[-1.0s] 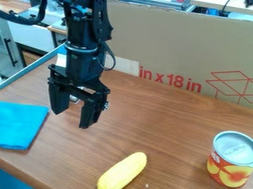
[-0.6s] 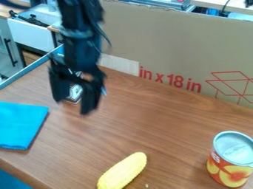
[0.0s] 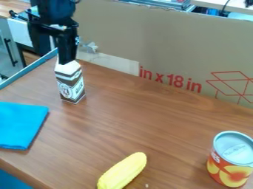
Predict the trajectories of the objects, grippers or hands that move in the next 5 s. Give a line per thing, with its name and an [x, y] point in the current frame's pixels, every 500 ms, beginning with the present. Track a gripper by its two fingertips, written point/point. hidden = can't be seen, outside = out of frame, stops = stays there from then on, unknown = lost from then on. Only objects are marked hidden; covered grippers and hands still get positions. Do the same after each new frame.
brown and white milk carton: [70, 80] [70, 80] [70, 80] [71, 80] [72, 80] [71, 78] [69, 73] [91, 98] [97, 123] [94, 130] [91, 136]
black robot gripper: [44, 54]/[65, 63] [45, 51]/[63, 59] [50, 51]/[66, 60] [53, 57]/[70, 64] [55, 62]/[74, 69] [55, 65]/[74, 70] [52, 64]/[72, 69] [73, 87]/[93, 94] [79, 105]/[100, 115] [73, 104]/[93, 114] [67, 103]/[87, 113]

